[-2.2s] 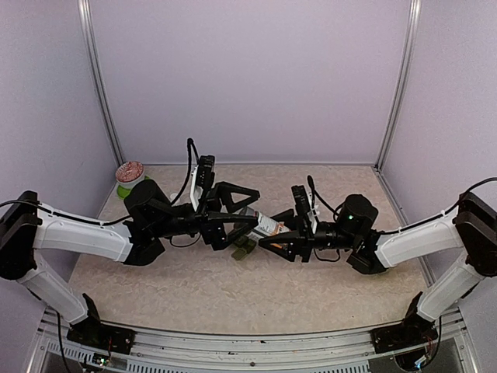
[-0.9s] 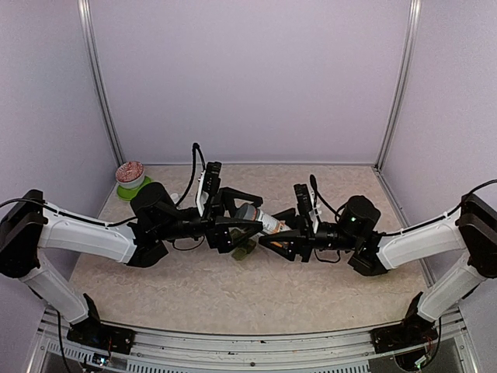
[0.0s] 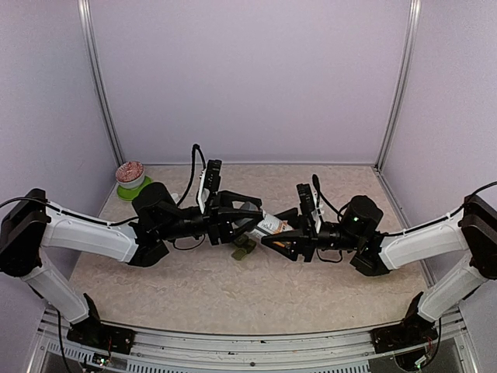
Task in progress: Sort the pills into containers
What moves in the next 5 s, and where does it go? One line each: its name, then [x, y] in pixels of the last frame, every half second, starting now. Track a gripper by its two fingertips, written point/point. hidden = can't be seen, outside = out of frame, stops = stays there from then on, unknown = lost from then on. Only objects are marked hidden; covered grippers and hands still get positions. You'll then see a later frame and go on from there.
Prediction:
white pill bottle with orange label: [269, 225] [276, 218] [282, 216] [285, 219] [286, 222] [286, 225] [285, 226] [281, 232] [279, 235] [276, 239] [274, 241]
grey bottle cap: [248, 212] [232, 195] [215, 207] hidden hidden hidden [209, 246] stops
robot's left gripper: [261, 204]/[262, 215] [241, 185]/[247, 193] [213, 200]/[225, 206] [205, 226]/[218, 229] [206, 236]/[218, 239] [203, 234]/[221, 239] [207, 219]/[230, 226] [224, 220]/[243, 234] [232, 219]/[247, 232] [233, 224]/[248, 237] [234, 225]/[249, 237]
robot's right gripper: [263, 237]/[263, 222] [271, 230]/[273, 215] [278, 229]/[280, 213] [280, 231]/[282, 215] [281, 235]/[283, 220] [281, 238]/[283, 222] [281, 236]/[284, 221] [274, 244]/[277, 231] [273, 246]/[276, 233] [271, 248]/[275, 236] [267, 250]/[272, 240]

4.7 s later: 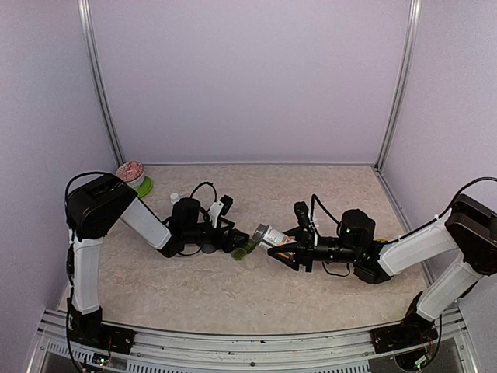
white pill bottle with orange label: [275, 241] [274, 241] [274, 236] [274, 239] [272, 242] [270, 244] [268, 245] stops
robot's right gripper: [269, 250]/[273, 238] [267, 250]/[271, 240] [268, 245]/[274, 236] [268, 247]/[275, 239] [266, 250]/[274, 242] [263, 255]/[270, 247] [261, 255]/[269, 247] stops

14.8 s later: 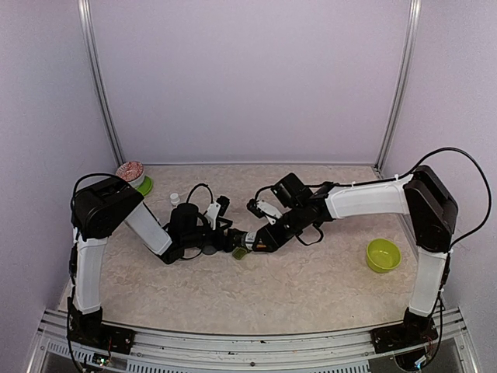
white pill bottle with orange label: [258, 240] [260, 240] [262, 240] [269, 240] [276, 239] [291, 235] [296, 233] stops
robot's left gripper: [232, 224]/[247, 235] [232, 224]/[247, 235] [232, 224]/[247, 235] [229, 224]/[245, 234] [227, 219]/[244, 229] [227, 204]/[245, 215] [245, 202]/[254, 223] [272, 203]/[278, 226] [280, 208]/[284, 231] [282, 217]/[285, 236] [283, 221]/[283, 232]
robot's right gripper: [254, 249]/[264, 242] [256, 250]/[266, 243] [257, 247]/[266, 239] [264, 248]/[273, 240] [271, 248]/[276, 236] [286, 248]/[288, 231] [292, 241]/[295, 222] [291, 244]/[294, 225] stops

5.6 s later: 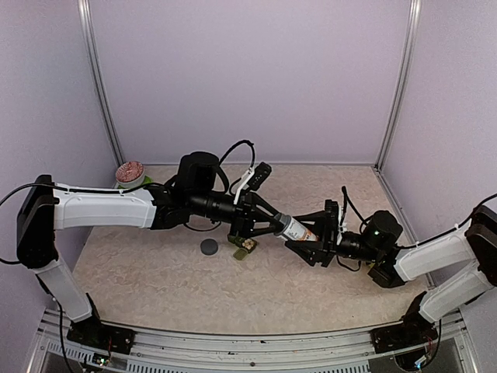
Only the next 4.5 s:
white pill bottle with orange label: [295, 231] [288, 235] [283, 235] [280, 237] [280, 232] [280, 228] stops
robot's left gripper: [281, 218]/[282, 228] [278, 219]/[281, 228] [280, 216]/[286, 225] [278, 220]/[286, 229] [275, 208]/[290, 224] [243, 174]/[265, 186] [215, 207]/[238, 216] [210, 215]/[232, 222] [213, 216]/[234, 224] [214, 219]/[235, 226]
robot's right gripper: [286, 242]/[291, 220] [283, 241]/[294, 210] [294, 228]/[311, 200] [301, 223]/[321, 199] [301, 226]/[322, 203] [283, 228]/[299, 209] [245, 231]/[257, 218] [237, 234]/[247, 225] [241, 240]/[249, 234] [242, 244]/[250, 238]

